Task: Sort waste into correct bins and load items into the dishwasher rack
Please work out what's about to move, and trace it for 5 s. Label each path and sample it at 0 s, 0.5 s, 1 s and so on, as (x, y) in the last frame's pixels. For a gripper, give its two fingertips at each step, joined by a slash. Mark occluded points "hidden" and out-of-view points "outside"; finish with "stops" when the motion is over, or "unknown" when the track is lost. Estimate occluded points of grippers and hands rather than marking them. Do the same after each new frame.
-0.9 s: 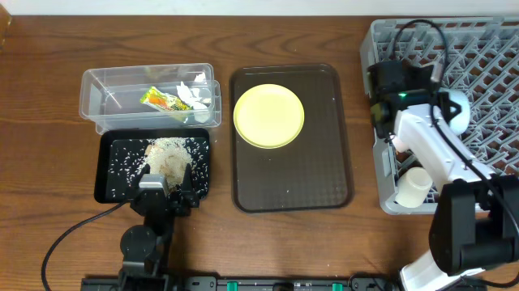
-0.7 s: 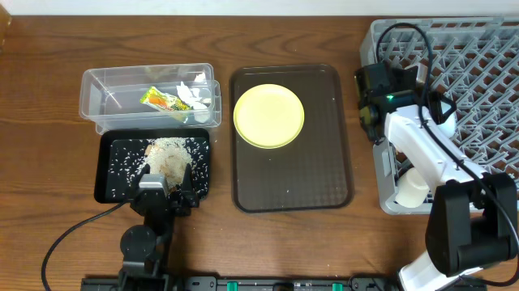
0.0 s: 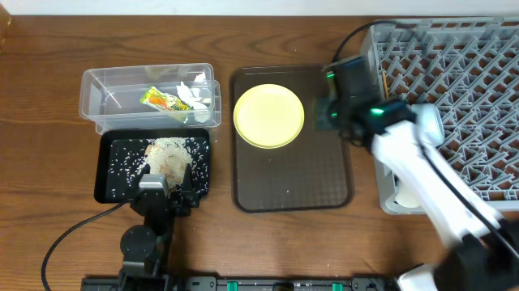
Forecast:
yellow plate: (268, 116) (272, 120) (328, 114) (474, 71) hidden (461, 102) (448, 115) stops
robot's right gripper: (311, 113)/(330, 113) (303, 131)/(305, 132) (352, 100)/(352, 100) outside outside (463, 84)/(478, 82) (393, 97)/(422, 84) (324, 143)/(369, 124) (370, 167)/(424, 148) (380, 170)/(429, 163) (363, 172)/(404, 165)

